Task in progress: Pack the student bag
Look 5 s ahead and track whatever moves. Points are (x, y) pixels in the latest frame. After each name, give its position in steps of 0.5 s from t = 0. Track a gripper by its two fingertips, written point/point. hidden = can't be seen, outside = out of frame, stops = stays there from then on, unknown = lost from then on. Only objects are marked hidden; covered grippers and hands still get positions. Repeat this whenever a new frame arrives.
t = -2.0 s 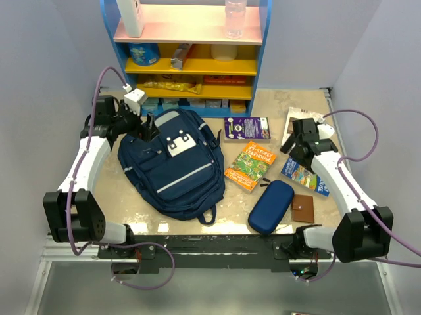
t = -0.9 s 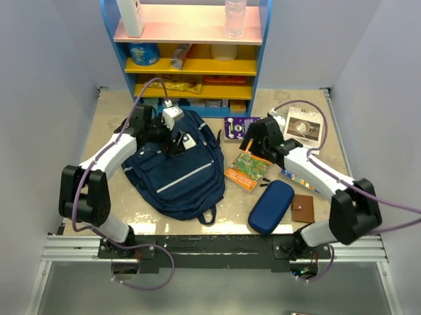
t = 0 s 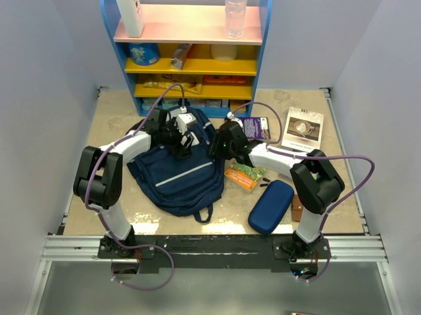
navy blue backpack: (175, 161) (175, 161) (176, 163) (178, 163) (177, 163) (176, 163) (176, 163) (176, 164) (177, 164) (180, 165) (185, 163)
robot's left gripper: (181, 142)/(192, 154) (181, 143)/(190, 153) (184, 149)/(187, 153) (187, 154)/(187, 154) (185, 154)/(185, 154) (185, 154)/(185, 154) (185, 155)/(185, 155) (184, 155)/(184, 155) (185, 155)/(185, 155) (186, 144)/(193, 152) (210, 148)/(214, 158)
robot's right gripper: (207, 151)/(215, 153) (209, 157)/(212, 158) (212, 159)/(214, 160) (225, 162)/(225, 162) (218, 154)/(225, 156) (213, 156)/(216, 157) (211, 159)/(215, 160) (214, 161)/(214, 161) (221, 164)/(221, 164) (223, 167)/(223, 167) (227, 169)/(227, 169)

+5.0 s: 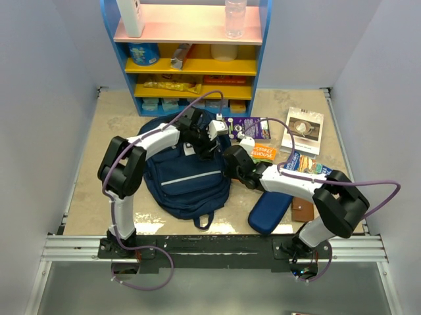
navy blue backpack: (185, 163) (185, 162) (183, 162) (180, 166) (180, 167) (179, 167) (180, 167) (180, 163) (179, 163) (178, 161) (175, 160)
robot's left gripper: (210, 148)/(214, 158) (211, 151)/(211, 151) (205, 148)/(205, 148) (203, 151)/(203, 151) (202, 152)/(202, 152) (201, 152)/(201, 152) (201, 151)/(201, 151) (199, 148)/(199, 148) (199, 147)/(199, 147) (198, 145)/(198, 145) (195, 142)/(197, 143)
robot's right gripper: (227, 169)/(227, 169) (230, 171)/(230, 171) (233, 184)/(238, 184) (220, 169)/(226, 163) (219, 176)/(224, 170) (222, 173)/(224, 172) (224, 171)/(224, 171) (216, 186)/(216, 186) (197, 199)/(197, 199) (175, 201)/(175, 201) (191, 184)/(213, 175)

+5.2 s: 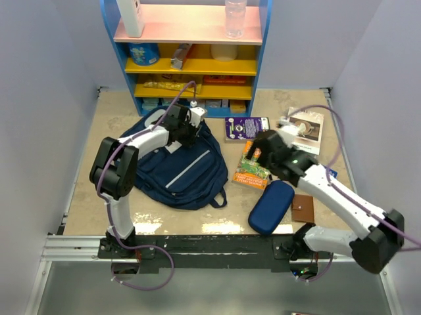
navy blue backpack: (174, 159) (172, 159) (170, 162) (170, 164) (170, 164) (170, 164) (169, 164) (169, 163) stops
brown leather wallet: (303, 209) (303, 209) (303, 209) (303, 209) (305, 208) (307, 207) (307, 207) (307, 207) (309, 209) (314, 213) (314, 213)
blue pencil case: (271, 207) (271, 207) (271, 207) (270, 208) (269, 209) (269, 209) (269, 209) (269, 209) (267, 210) (264, 213) (263, 214)
robot's left gripper: (189, 140)/(194, 143) (187, 140)/(192, 143) (188, 144)/(192, 148) (189, 145)/(193, 149) (189, 145)/(193, 149) (188, 145)/(193, 148) (187, 144)/(192, 148) (187, 144)/(192, 148) (184, 143)/(189, 147) (180, 142)/(185, 146) (187, 140)/(192, 145)
robot's right gripper: (250, 153)/(272, 162) (296, 178)/(313, 194) (296, 187)/(309, 199) (296, 192)/(305, 199) (301, 196)/(301, 196) (298, 183)/(298, 183) (293, 188)/(301, 194) (298, 192)/(308, 198) (303, 198)/(308, 201) (295, 191)/(297, 192) (316, 170)/(323, 189)

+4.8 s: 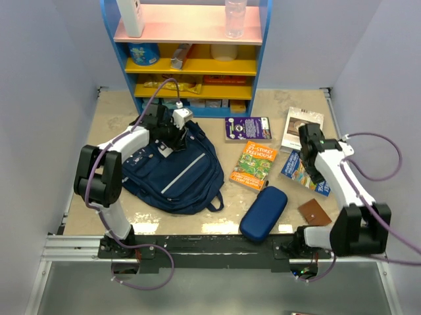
brown leather wallet: (314, 213) (314, 213) (314, 213) (314, 213) (315, 213) (315, 213) (315, 213) (315, 214) (299, 200) (286, 187) (281, 180)
robot's left gripper: (181, 143)/(187, 147) (200, 131)/(205, 139) (264, 161)/(264, 174) (294, 178)/(293, 193) (302, 202)/(302, 215) (303, 195)/(306, 209) (308, 197)/(312, 211) (312, 201)/(312, 201) (295, 186)/(295, 186) (280, 174)/(280, 175) (274, 171)/(274, 171)
robot's right gripper: (308, 162)/(318, 179) (314, 170)/(318, 185) (326, 98)/(336, 118) (313, 101)/(327, 118) (311, 105)/(326, 121) (310, 107)/(326, 123) (309, 109)/(325, 125) (310, 116)/(325, 131) (309, 121)/(323, 136) (306, 122)/(321, 137) (306, 127)/(321, 143)

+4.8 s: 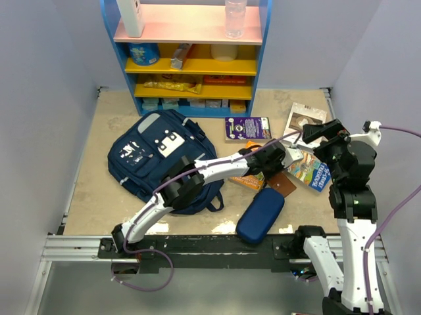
navy blue backpack: (166, 162) (166, 162) (166, 162) (166, 162) (166, 162) (166, 162) (166, 162) (166, 162) (166, 161) (162, 155) (162, 153)
brown leather wallet: (281, 184) (280, 173) (270, 160) (252, 157) (237, 158) (236, 160) (237, 160) (241, 156) (242, 163) (231, 169) (208, 170)
robot's left gripper: (276, 172)/(276, 172) (274, 166)/(274, 166) (272, 147)/(272, 147) (238, 136)/(238, 136) (234, 145)/(234, 145) (233, 148)/(233, 148) (231, 134)/(231, 150) (188, 155)/(196, 170) (189, 160)/(197, 178) (191, 164)/(191, 164) (190, 157)/(190, 157)
robot's right gripper: (306, 124)/(321, 140) (307, 131)/(322, 147) (296, 136)/(315, 147) (259, 144)/(271, 139) (244, 158)/(249, 143) (235, 163)/(238, 150) (231, 156)/(231, 156) (235, 151)/(236, 151) (238, 159)/(238, 159) (226, 166)/(227, 166) (201, 167)/(202, 167)

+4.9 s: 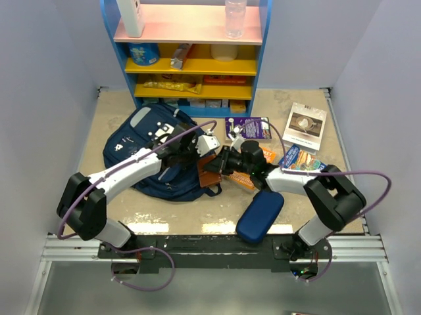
navy blue backpack: (161, 153) (166, 154) (170, 155) (174, 156) stops
brown leather wallet: (209, 171) (202, 167) (196, 164) (197, 164) (199, 167) (197, 167) (195, 169) hidden hidden hidden hidden
robot's left gripper: (190, 158)/(190, 158) (194, 153)/(194, 153) (197, 154)/(197, 154) (198, 151)/(198, 151) (200, 157)/(200, 157) (200, 158)/(200, 158) (200, 159)/(200, 159) (204, 156)/(207, 160) (174, 136)/(184, 149) (168, 148)/(177, 162) (167, 154)/(175, 168)
robot's right gripper: (204, 167)/(204, 167) (195, 162)/(195, 163) (191, 155)/(192, 156) (193, 151)/(206, 159) (213, 162)/(213, 162) (204, 173)/(204, 173) (190, 169)/(190, 169) (196, 185)/(204, 183) (180, 197)/(191, 189) (180, 197)/(190, 189) (181, 197)/(188, 193)

